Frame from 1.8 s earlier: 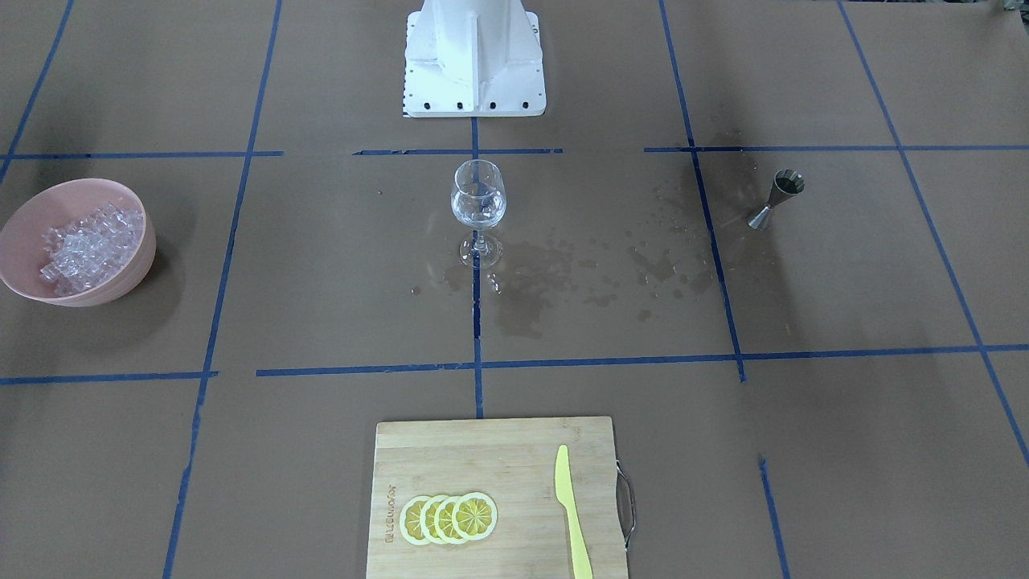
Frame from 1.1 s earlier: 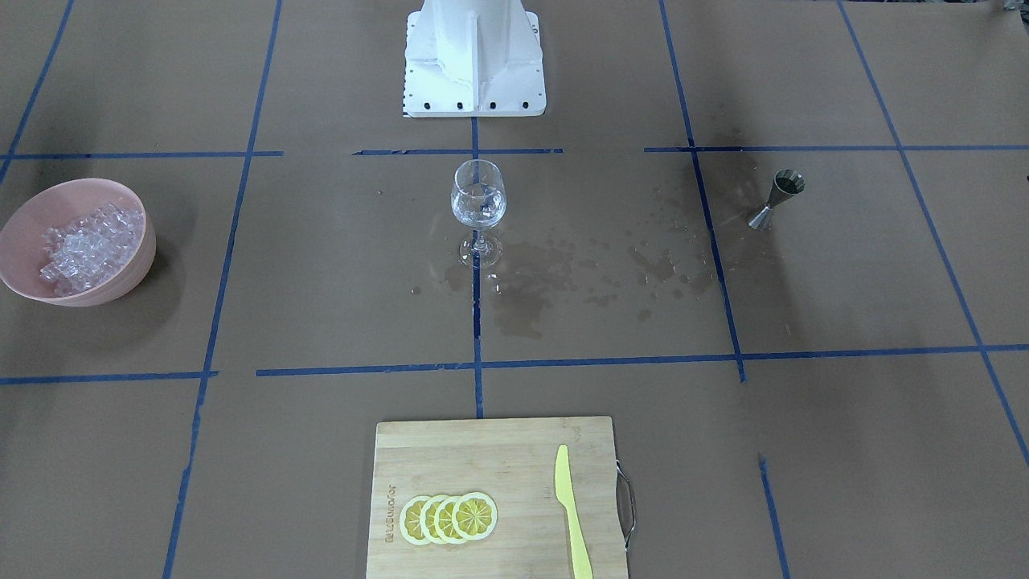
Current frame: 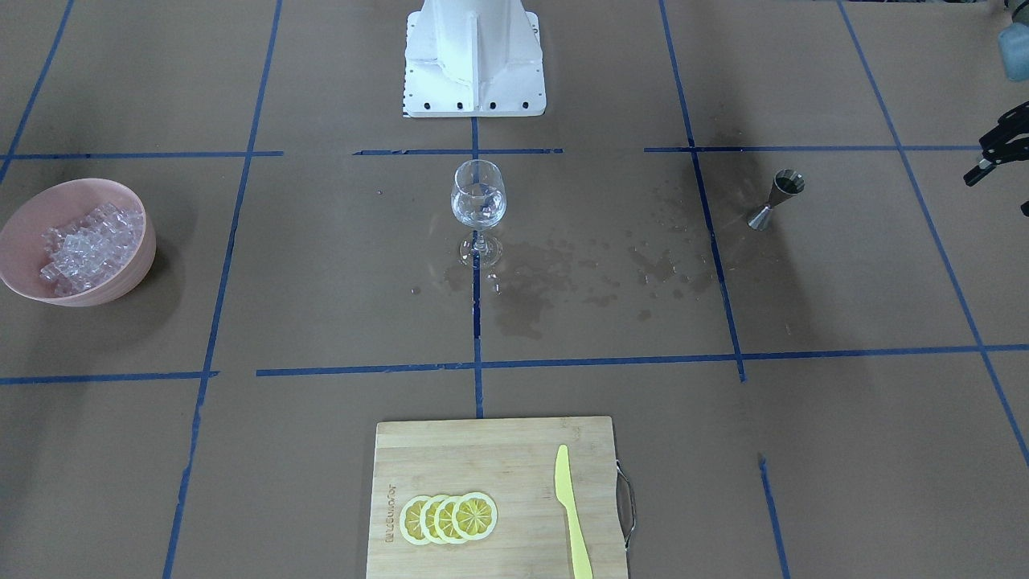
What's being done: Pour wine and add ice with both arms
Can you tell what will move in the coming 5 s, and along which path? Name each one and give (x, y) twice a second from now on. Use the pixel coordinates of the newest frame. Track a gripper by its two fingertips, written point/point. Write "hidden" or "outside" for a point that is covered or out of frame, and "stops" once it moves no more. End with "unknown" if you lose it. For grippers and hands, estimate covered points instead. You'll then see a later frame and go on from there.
robot's left gripper: outside/(976, 183) (918, 223)/(866, 196) (874, 224)/(815, 199) (848, 218)/(792, 208) (841, 198)/(785, 193) (832, 185)/(778, 181) (825, 186)/(771, 182) (815, 194)/(762, 190) (807, 205)/(755, 203) (804, 213)/(756, 212) (802, 217)/(758, 216)
robot's right gripper: outside outside (2, 260)/outside stops

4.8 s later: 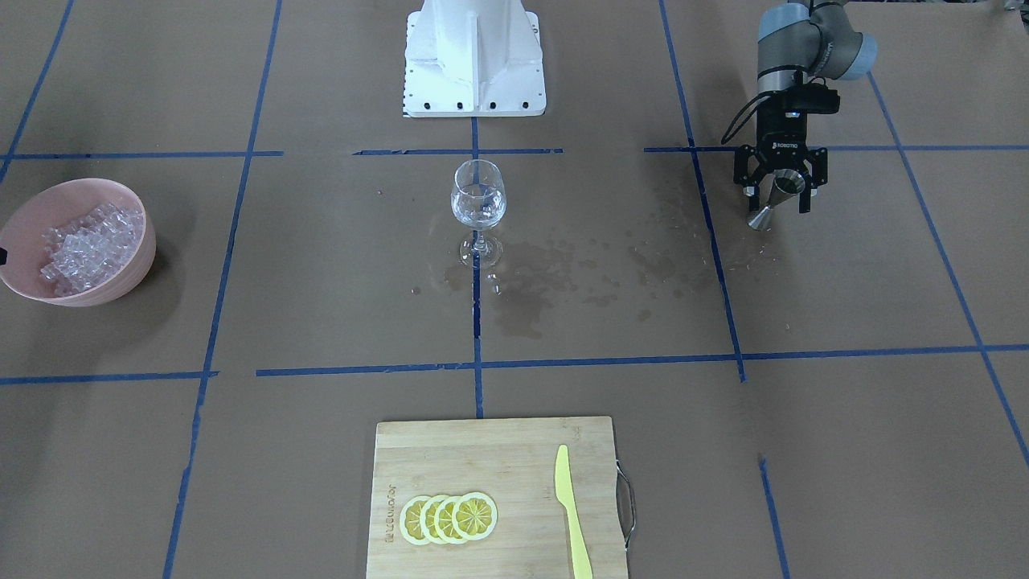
steel jigger: (777, 198) (777, 198) (777, 198) (774, 197) (773, 196) (772, 194) (766, 184) (761, 174) (748, 165) (690, 156) (632, 147)
robot's left gripper: (803, 216)/(757, 214) (799, 220)/(759, 218) (786, 220)/(758, 218) (777, 218)/(757, 217) (777, 216)/(759, 215) (779, 216)/(765, 215) (778, 213)/(766, 212) (767, 196)/(755, 194) (712, 175)/(698, 172) (660, 164)/(646, 162) (613, 164)/(598, 163)

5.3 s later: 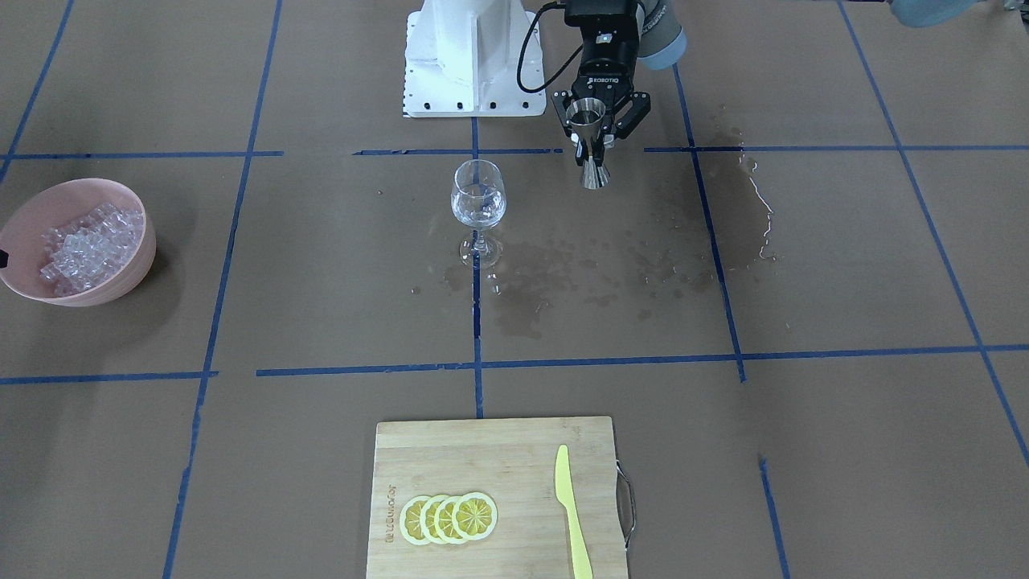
steel jigger: (592, 142) (569, 150) (547, 159) (529, 167) (527, 172) (526, 178) (528, 179) (533, 175) (592, 173) (676, 171) (765, 173)
robot's left gripper: (597, 164)/(582, 163) (565, 168)/(551, 168) (546, 182)/(533, 184) (533, 192)/(522, 194) (529, 193)/(520, 197) (530, 194)/(525, 199) (535, 193)/(533, 199) (539, 189)/(540, 195) (547, 177)/(548, 185) (643, 174)/(634, 183) (776, 187)/(763, 193)

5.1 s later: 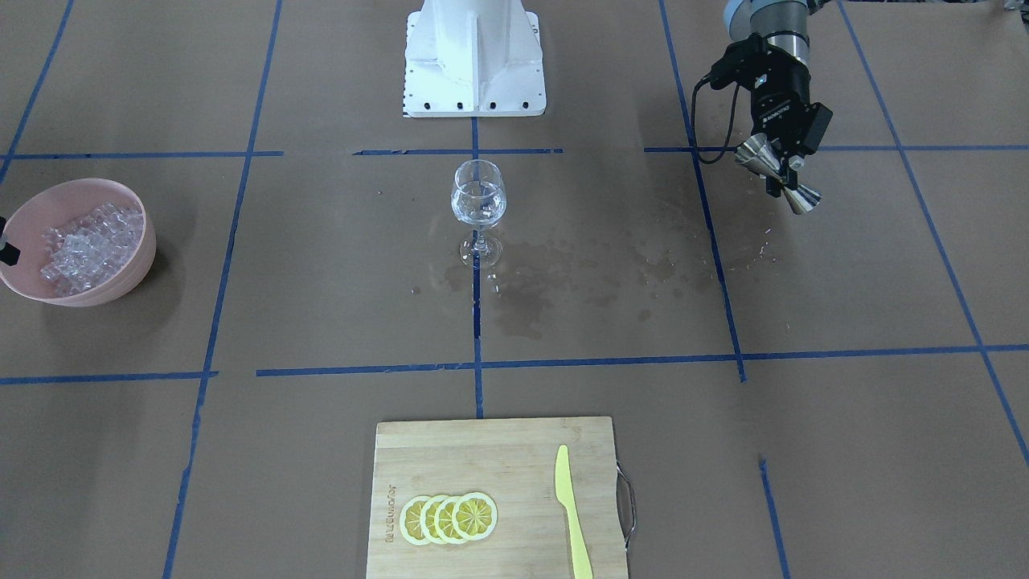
steel jigger: (777, 174) (812, 184) (835, 190) (842, 190) (816, 182) (809, 179) (809, 179) (803, 179) (797, 177) (792, 176) (787, 174)
robot's left gripper: (787, 188)/(774, 194) (831, 205)/(816, 208) (842, 204)/(826, 206) (855, 208)/(840, 210) (820, 201)/(806, 199) (809, 198)/(797, 196) (807, 199)/(795, 196) (803, 198)/(791, 196) (795, 196)/(783, 194) (788, 195)/(776, 192) (783, 194)/(771, 190)
robot's right gripper: (23, 261)/outside (24, 255)/outside (23, 253)/outside (23, 250)/outside (22, 246)/outside stops

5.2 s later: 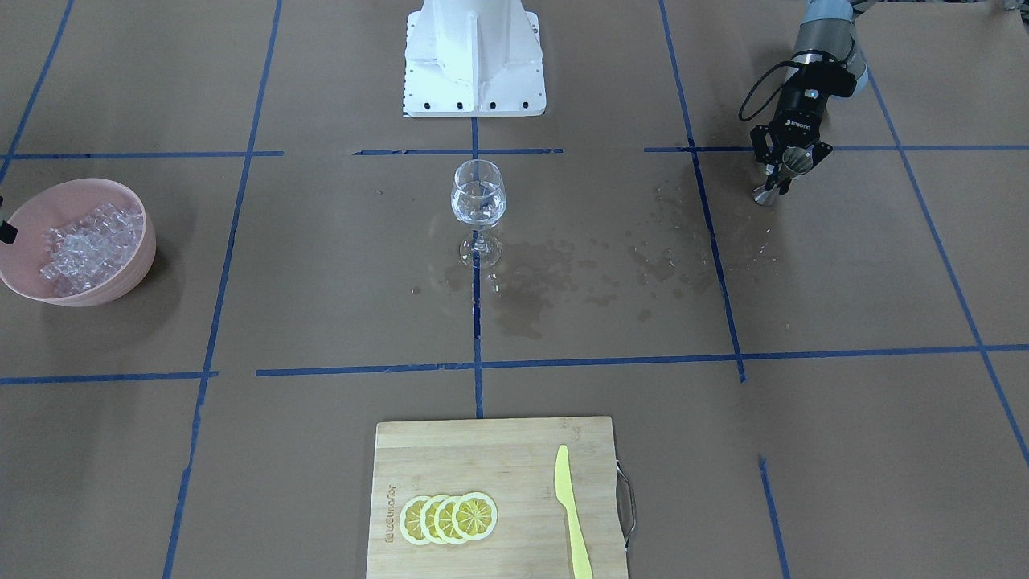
robot's left gripper: (781, 194)/(770, 190) (783, 195)/(767, 190) (800, 192)/(752, 178) (796, 188)/(749, 170) (812, 172)/(767, 149) (844, 165)/(799, 141) (877, 202)/(823, 183) (923, 276)/(858, 259) (985, 324)/(913, 302) (931, 277)/(884, 260) (933, 260)/(886, 241)
robot's right gripper: (21, 239)/outside (21, 238)/outside (21, 238)/outside (21, 237)/outside (20, 232)/outside (20, 229)/outside (20, 227)/outside (19, 228)/outside (23, 228)/outside (55, 223)/outside (86, 225)/(23, 235)

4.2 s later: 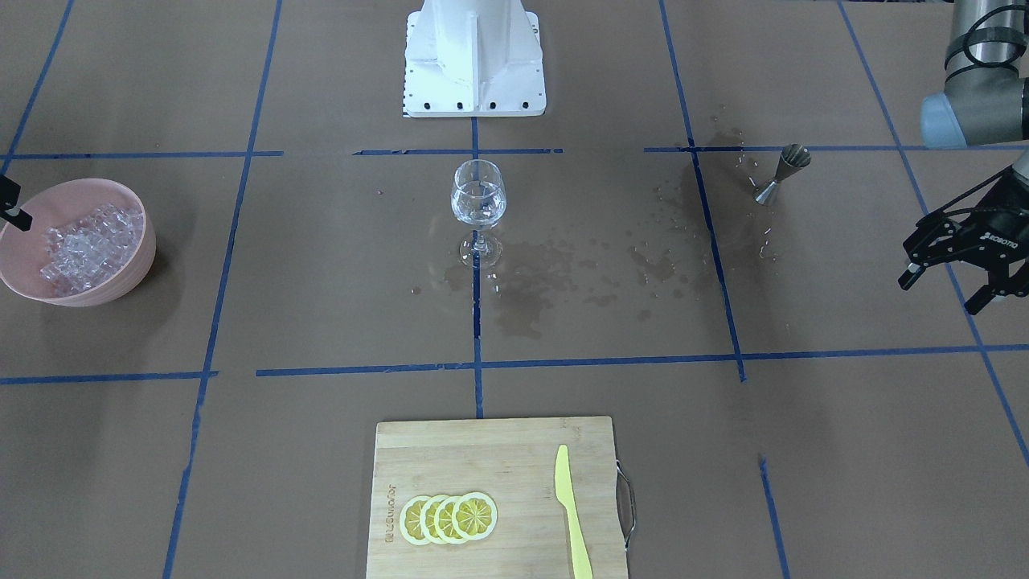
clear ice cube: (84, 240) (84, 240) (84, 240) (84, 240) (84, 240) (84, 240) (104, 239) (160, 239) (215, 238) (325, 206) (445, 169)
robot's left gripper: (973, 314)/(909, 290) (919, 259)/(876, 242) (958, 265)/(904, 246) (1004, 268)/(942, 247) (1011, 253)/(948, 233) (1012, 249)/(949, 229) (1012, 246)/(949, 227) (1012, 242)/(949, 222) outside/(981, 211) outside/(1027, 205) outside
robot's right gripper: (33, 227)/outside (70, 222)/(6, 236) (93, 230)/(31, 237) (102, 237)/(43, 239) (117, 248)/(60, 251) (106, 252)/(79, 253) (98, 237)/(81, 239) (115, 234)/(98, 237) (223, 242)/(206, 244) (376, 218)/(359, 217) (473, 178)/(455, 178)

